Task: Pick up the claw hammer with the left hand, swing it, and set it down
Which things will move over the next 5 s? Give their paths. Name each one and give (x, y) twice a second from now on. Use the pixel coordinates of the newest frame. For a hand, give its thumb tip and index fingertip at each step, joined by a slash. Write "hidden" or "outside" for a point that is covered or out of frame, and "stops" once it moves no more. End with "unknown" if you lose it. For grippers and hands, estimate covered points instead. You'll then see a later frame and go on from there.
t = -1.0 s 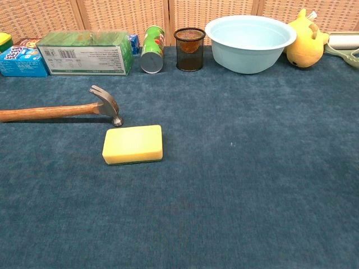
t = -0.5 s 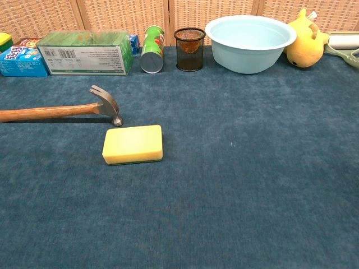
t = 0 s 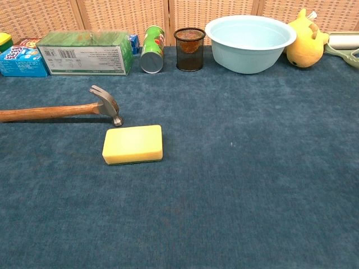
claw hammer with wooden handle: (66, 111) (66, 111) (66, 111) (66, 110) (68, 105) (73, 96) (76, 80) (76, 82) (82, 107) (79, 68) (82, 101)
left robot hand: outside (43, 117)/(60, 93) (52, 118)/(69, 99) (59, 119)/(74, 106) (60, 112)/(75, 109) (63, 102)/(79, 103) (61, 86)/(80, 87) (49, 86)/(72, 77) (55, 109)/(76, 103) (50, 76)/(72, 66) (54, 105)/(76, 97)

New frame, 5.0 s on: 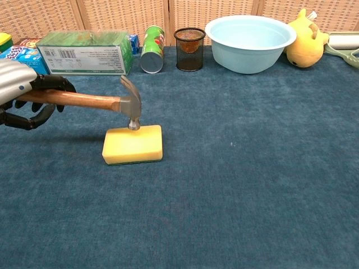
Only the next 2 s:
claw hammer with wooden handle: (82, 101) (75, 99) (50, 67) (50, 96) (48, 131)
left robot hand: (54, 105)/(76, 97) (45, 104)/(65, 95) (12, 79)/(31, 66) (28, 107)/(48, 81) (19, 123)/(38, 63)

